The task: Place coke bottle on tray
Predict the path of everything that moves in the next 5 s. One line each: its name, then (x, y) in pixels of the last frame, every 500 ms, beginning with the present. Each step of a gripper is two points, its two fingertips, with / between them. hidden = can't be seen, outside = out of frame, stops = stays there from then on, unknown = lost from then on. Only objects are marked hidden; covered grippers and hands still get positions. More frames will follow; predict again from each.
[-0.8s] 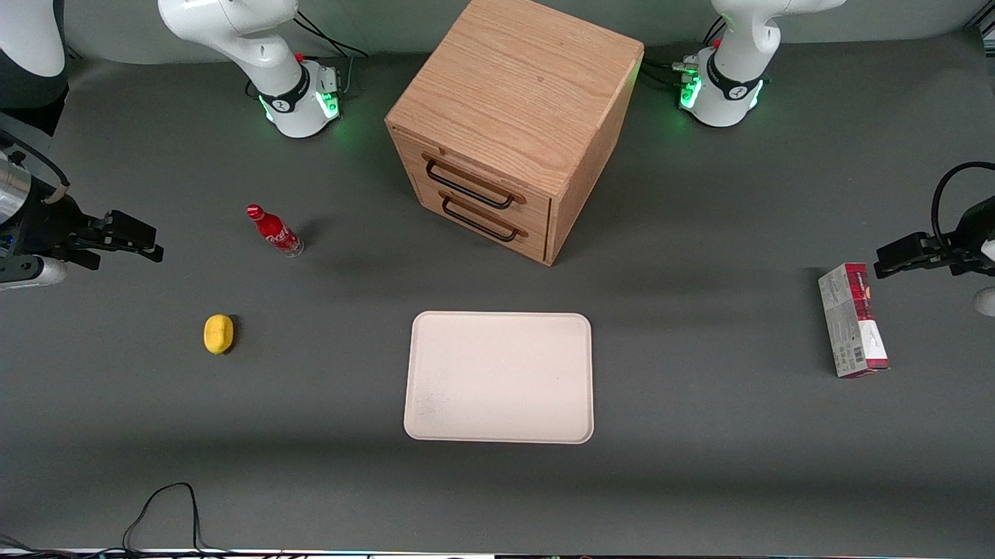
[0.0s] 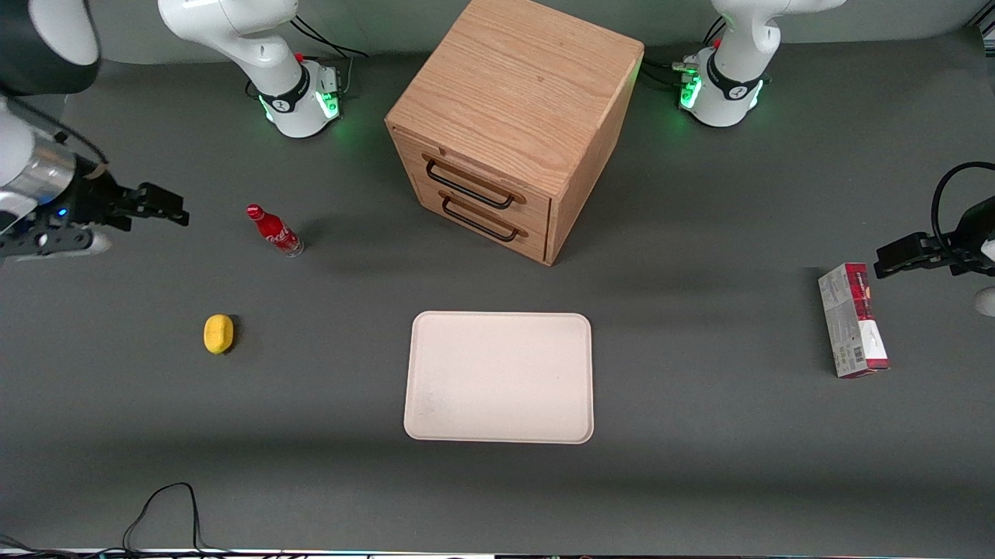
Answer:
red coke bottle: (275, 231) (275, 231) (275, 231) (275, 231) (267, 233) (245, 246) (234, 284) (328, 346) (408, 400) (418, 408) (420, 407)
gripper: (132, 226)/(185, 221) (211, 204)/(254, 199) (237, 213)/(277, 208) (246, 220)/(276, 217) (252, 223)/(267, 222) (214, 228)/(233, 225) (201, 275)/(222, 271) (306, 332)/(327, 330) (390, 394)/(408, 392) (398, 401)/(416, 399) (379, 406)/(425, 400)

